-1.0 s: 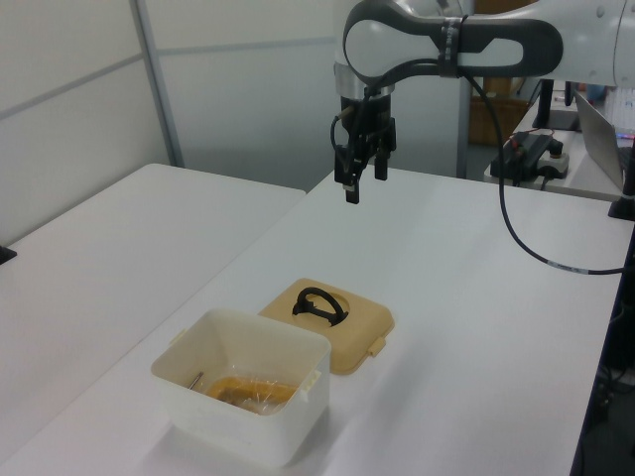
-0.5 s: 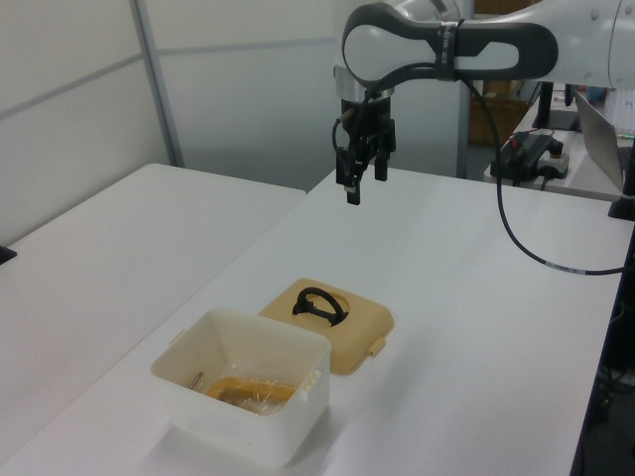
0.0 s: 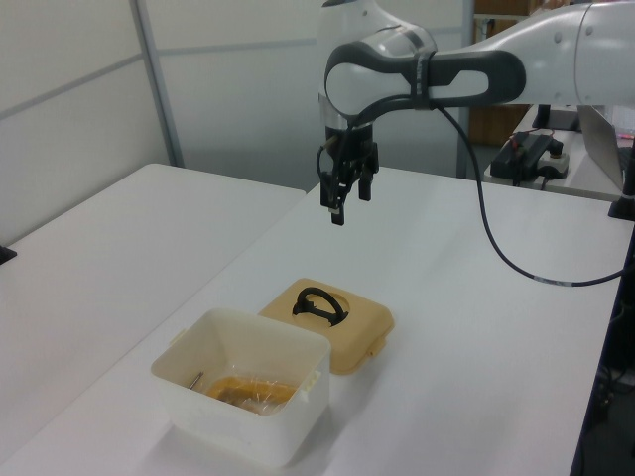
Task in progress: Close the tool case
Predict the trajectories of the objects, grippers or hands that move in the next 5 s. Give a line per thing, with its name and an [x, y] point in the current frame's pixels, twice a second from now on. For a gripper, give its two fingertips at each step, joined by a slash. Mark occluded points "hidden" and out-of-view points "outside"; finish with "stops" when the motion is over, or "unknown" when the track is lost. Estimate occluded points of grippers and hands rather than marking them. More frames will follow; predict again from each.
tan lid with black handle: [324, 325] [324, 325] [324, 325] [324, 325] [324, 325] [324, 321] [334, 281] [334, 253] [306, 281] [287, 309] [268, 332]
gripper: [365, 200]/[340, 222] [357, 228]/[333, 252] [336, 266]/[311, 293] [332, 281]/[305, 308] [326, 292]/[313, 305] [321, 296]/[318, 299] [332, 255]/[328, 258] [335, 222]/[331, 224] [305, 247]/[301, 250] [285, 274]/[282, 277] [266, 293]/[263, 297]

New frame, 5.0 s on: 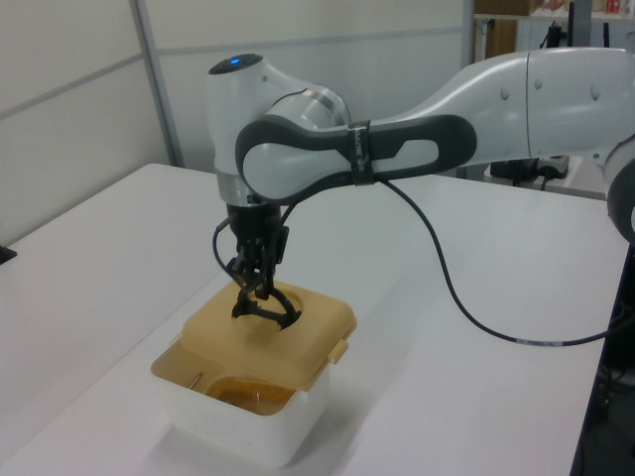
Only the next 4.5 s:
tan lid with black handle: [268, 332] [243, 349] stops
gripper: [266, 293]/[263, 297] [244, 307]/[240, 311] [246, 311]/[234, 324] [252, 300]/[222, 333] [280, 268]/[250, 303] [336, 209]/[311, 238] [370, 197]/[343, 223] [383, 179]/[356, 204] [384, 185]/[359, 210] [392, 193]/[367, 218]

